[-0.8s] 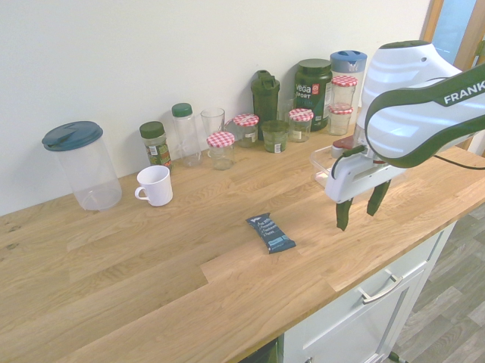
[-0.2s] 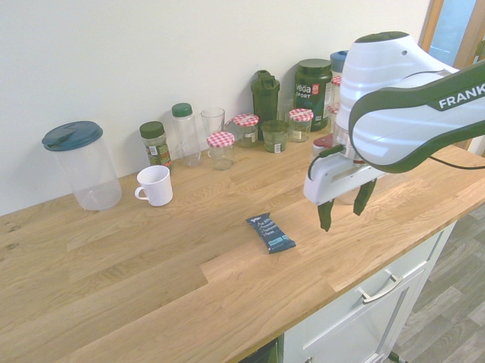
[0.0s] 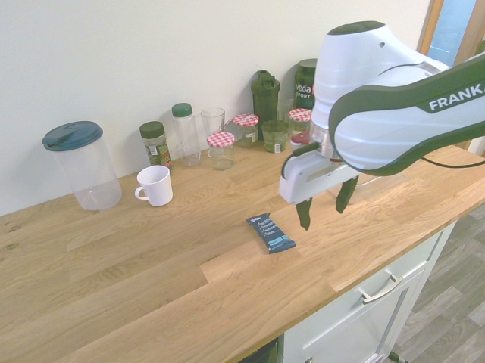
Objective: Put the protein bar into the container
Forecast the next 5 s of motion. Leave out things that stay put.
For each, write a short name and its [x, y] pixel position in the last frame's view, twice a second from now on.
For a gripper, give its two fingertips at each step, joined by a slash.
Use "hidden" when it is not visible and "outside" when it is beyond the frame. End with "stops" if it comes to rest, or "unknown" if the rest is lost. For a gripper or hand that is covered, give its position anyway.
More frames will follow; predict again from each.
blue protein bar: [271, 233] [271, 233] [271, 233] [271, 233] [271, 233] [271, 233] [271, 233] [283, 211] [316, 169] [361, 148] [371, 156]
robot gripper: [306, 229]/[339, 213] [262, 234]/[297, 218] [258, 240]/[290, 225] [251, 236]/[282, 221] [248, 234]/[278, 220] [253, 232]/[276, 222] [258, 231]/[274, 224] [270, 208]/[283, 202] [302, 166]/[315, 161] [345, 145]/[358, 142] [356, 154]/[369, 150]

